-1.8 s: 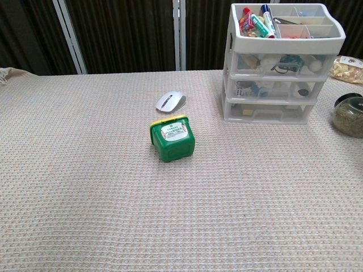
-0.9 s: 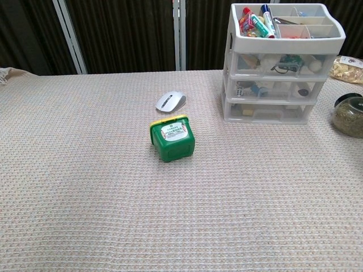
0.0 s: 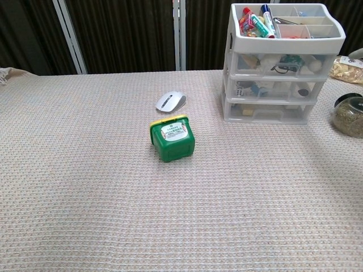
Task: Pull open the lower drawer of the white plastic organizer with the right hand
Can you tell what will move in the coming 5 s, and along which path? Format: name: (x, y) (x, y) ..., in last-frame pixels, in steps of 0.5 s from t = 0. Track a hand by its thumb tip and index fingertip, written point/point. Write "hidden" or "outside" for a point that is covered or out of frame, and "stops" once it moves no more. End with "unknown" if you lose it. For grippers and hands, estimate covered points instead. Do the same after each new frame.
translucent plastic drawer: (273, 86) (273, 86) (273, 86) (273, 86) (273, 86) (273, 86) (273, 86) (273, 86) (270, 86) (268, 91) (268, 97)
small white cylinder: (277, 87) (277, 87) (277, 87) hidden hidden hidden hidden hidden hidden hidden (271, 98)
right robot hand: (362, 79)/(349, 56) (311, 111)/(299, 92) (280, 107)/(276, 104) (273, 95)/(273, 94) (267, 92)/(272, 93) (263, 91)/(272, 94) (265, 94)/(273, 96) (261, 93)/(270, 95) (256, 95)/(265, 97) (253, 101)/(262, 103) (253, 102)/(255, 105)

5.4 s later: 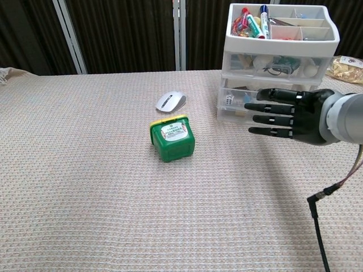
translucent plastic drawer: (268, 96) (268, 96) (268, 96) (268, 96) (268, 96) (268, 96) (269, 99) (270, 107) (273, 114) stops
small white cylinder: hidden hidden (272, 97) (272, 97) (272, 97) (272, 97) (272, 100) (274, 107) (276, 117) stops
right robot hand: (258, 97)/(245, 101) (279, 100)/(268, 88) (305, 110)/(298, 78) (314, 115)/(300, 80) (309, 119)/(294, 87) (296, 121)/(285, 94) (291, 122)/(283, 101) (292, 124)/(284, 109) (296, 131)/(287, 121) (295, 135)/(284, 119) (290, 134)/(276, 104)

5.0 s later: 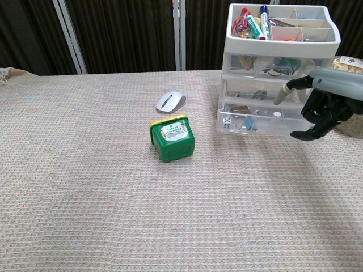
right robot hand: (290, 134)/(276, 104) (277, 108)/(263, 75) (266, 101)/(253, 79) (261, 110)/(247, 94) (260, 115)/(245, 101) (266, 113)/(249, 99) (273, 111)/(255, 97) (285, 116)/(266, 102) (282, 124)/(261, 110) (283, 128)/(267, 116) (282, 128)/(269, 117)

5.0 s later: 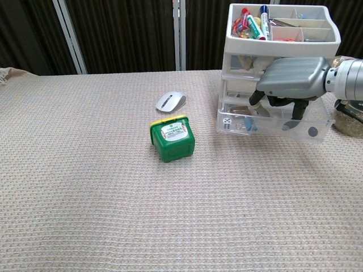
small white cylinder: (276, 118) (276, 118) (275, 119) (273, 120) (272, 120) (271, 113) (275, 100) (297, 87) (343, 77) hidden hidden
right robot hand: (282, 128)/(269, 117) (283, 126)/(270, 114) (281, 123)/(271, 113) (276, 121)/(272, 113) (276, 120)/(272, 112) (275, 114)/(272, 106) (278, 104)/(274, 95) (300, 91)/(297, 81) (348, 88)/(347, 74) (354, 112)/(358, 96) (362, 143)/(362, 126)

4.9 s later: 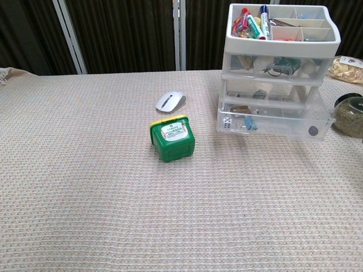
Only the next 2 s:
right robot hand: (362, 141)/(362, 124) (362, 148)/(362, 131) outside outside outside

